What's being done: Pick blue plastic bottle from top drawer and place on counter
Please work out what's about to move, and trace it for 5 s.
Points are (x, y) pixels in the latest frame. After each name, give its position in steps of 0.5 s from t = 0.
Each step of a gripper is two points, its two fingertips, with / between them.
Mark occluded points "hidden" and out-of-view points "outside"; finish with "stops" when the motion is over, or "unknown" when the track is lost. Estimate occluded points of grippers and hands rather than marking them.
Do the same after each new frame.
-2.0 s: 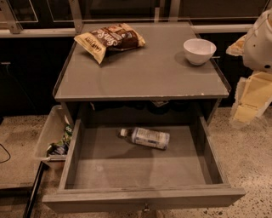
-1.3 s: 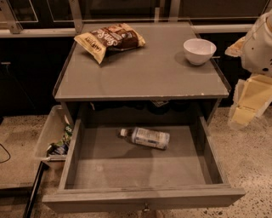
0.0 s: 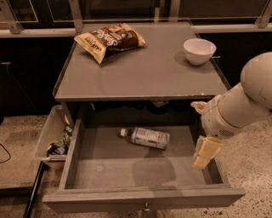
clear plastic bottle with blue label: (146, 138) (146, 138) (146, 138) (146, 138) (146, 138) (146, 138) (146, 138) (145, 137) (145, 136) (146, 138) (152, 138)
robot gripper with yellow fingers: (191, 104)/(196, 167) (187, 106)/(192, 168) (178, 109)/(182, 167) (170, 111)/(173, 165) (162, 114)/(164, 163) (156, 120)/(158, 164) (152, 125)/(153, 160) (153, 128)/(150, 153) (153, 128)/(150, 150) (154, 129)/(152, 149) (159, 129)/(159, 151)

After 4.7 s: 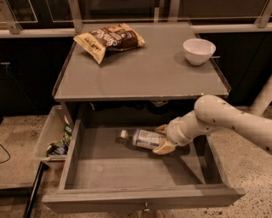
clear plastic bottle with blue label: (147, 139) (154, 137) (158, 127) (162, 112) (167, 97) (162, 86) (158, 75) (147, 60) (137, 58) (139, 59) (140, 61)
robot gripper with yellow fingers: (155, 130)/(153, 151) (161, 128)/(161, 151) (166, 116)/(167, 141) (171, 100)/(173, 126) (176, 83)/(178, 112) (172, 73)/(175, 101) (168, 62)/(171, 90) (157, 49)/(161, 76) (147, 48)/(150, 72) (148, 50)/(149, 73) (150, 52)/(149, 74)

